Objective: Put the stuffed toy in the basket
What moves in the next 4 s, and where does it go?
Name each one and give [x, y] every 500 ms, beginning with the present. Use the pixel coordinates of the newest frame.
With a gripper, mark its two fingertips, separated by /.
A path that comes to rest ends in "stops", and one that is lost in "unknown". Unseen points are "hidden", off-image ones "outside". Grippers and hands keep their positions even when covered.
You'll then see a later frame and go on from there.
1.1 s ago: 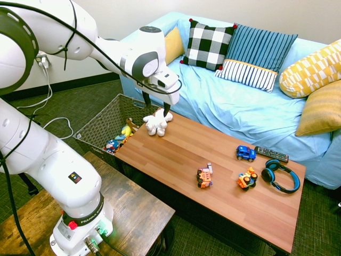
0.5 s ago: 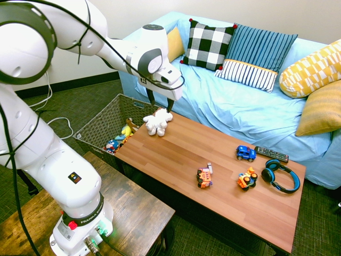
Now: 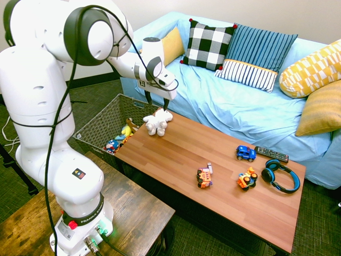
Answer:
white stuffed animal: [158, 122] [158, 122] [158, 122] [158, 122] [158, 121] [151, 114] [132, 105] [121, 109] [117, 116]
robot gripper: [150, 105]/[165, 111] [151, 112]/[165, 118] [156, 117]/[168, 122] [157, 119]/[168, 124] [158, 119]/[166, 123] [150, 111]/[157, 114] [132, 100]/[138, 103] [121, 106]/[127, 109] [118, 113]/[124, 115]

